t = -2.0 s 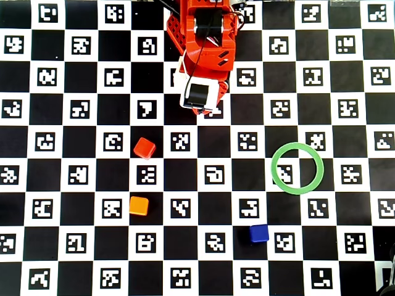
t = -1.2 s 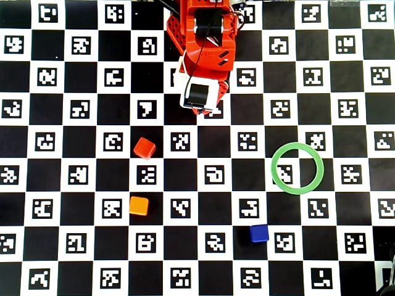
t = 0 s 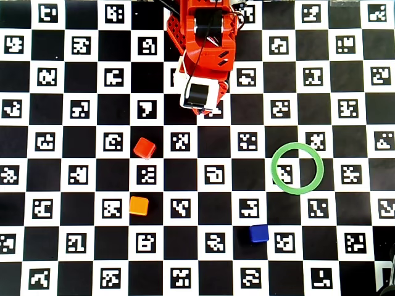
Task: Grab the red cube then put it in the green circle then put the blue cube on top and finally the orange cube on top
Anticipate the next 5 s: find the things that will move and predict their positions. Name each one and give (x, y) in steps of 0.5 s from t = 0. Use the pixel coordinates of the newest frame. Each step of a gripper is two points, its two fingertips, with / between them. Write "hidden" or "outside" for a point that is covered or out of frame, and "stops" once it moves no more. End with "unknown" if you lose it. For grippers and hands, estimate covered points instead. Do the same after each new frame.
red robot gripper: (203, 111)/(200, 110) (203, 111)/(200, 110) (203, 111)/(200, 110) (204, 108)/(201, 105) (205, 105)/(201, 101) (193, 115)/(193, 104) (162, 145)/(171, 118) (130, 166)/(149, 129) (124, 170)/(144, 133) (125, 171)/(145, 136) (129, 171)/(147, 139)

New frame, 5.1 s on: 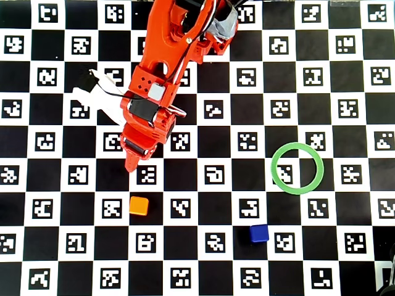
red robot gripper: (130, 171)/(147, 139) (138, 160)/(148, 140) (140, 157)/(148, 140) (162, 162)/(167, 143) (226, 169)/(224, 149) (307, 176)/(296, 156) (309, 177)/(297, 157) (309, 176)/(298, 157) (310, 175)/(299, 157) (310, 175)/(299, 157) (314, 186)/(297, 157)

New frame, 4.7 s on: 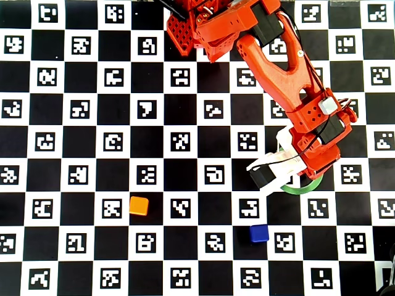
red robot gripper: (310, 175)/(299, 157) (317, 193)/(296, 157) (312, 203)/(293, 160) (306, 227)/(289, 177) (291, 248)/(278, 197) (270, 267)/(261, 220) (268, 266)/(260, 221) (266, 266)/(259, 222) (264, 256)/(259, 223) (262, 244)/(259, 223) (265, 231)/(260, 208)

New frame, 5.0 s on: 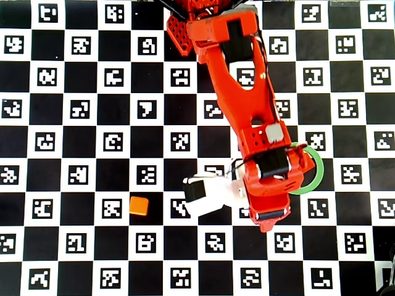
blue cube: hidden (282, 184) (310, 154) (312, 156) (314, 158) (312, 160) (308, 162) stops
red robot gripper: (265, 231)/(260, 208) (287, 197)/(278, 175) (318, 166)/(305, 146) (319, 167)/(306, 148) (321, 168)/(308, 150) (319, 171)/(306, 152) (315, 173)/(302, 154) (314, 176)/(301, 153) (302, 182)/(290, 154) (273, 193)/(265, 158) (244, 203)/(239, 161)

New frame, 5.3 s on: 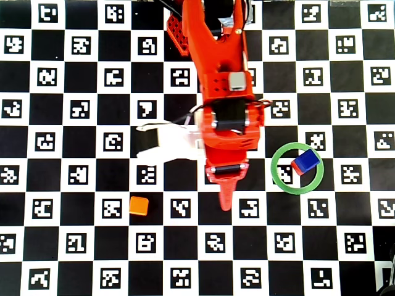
red robot gripper: (226, 210)/(223, 163) (186, 226)/(189, 179) (147, 242)/(156, 195) (139, 243)/(148, 196) (134, 243)/(143, 196) (133, 241)/(142, 196) (131, 238)/(141, 195) (133, 230)/(141, 195) (135, 220)/(141, 195) (153, 208)/(156, 187) (193, 190)/(193, 166)

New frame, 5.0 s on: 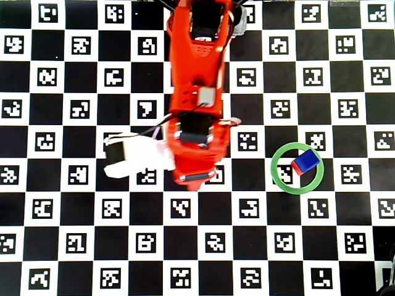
red robot gripper: (193, 190)/(193, 166) (249, 182)/(242, 160) (304, 174)/(292, 154) (316, 172)/(303, 152) (318, 170)/(305, 151) (318, 170)/(305, 150) (318, 170)/(304, 150) (321, 178)/(302, 149) (313, 186)/(290, 144) (282, 174)/(264, 131) (222, 141)/(215, 118)

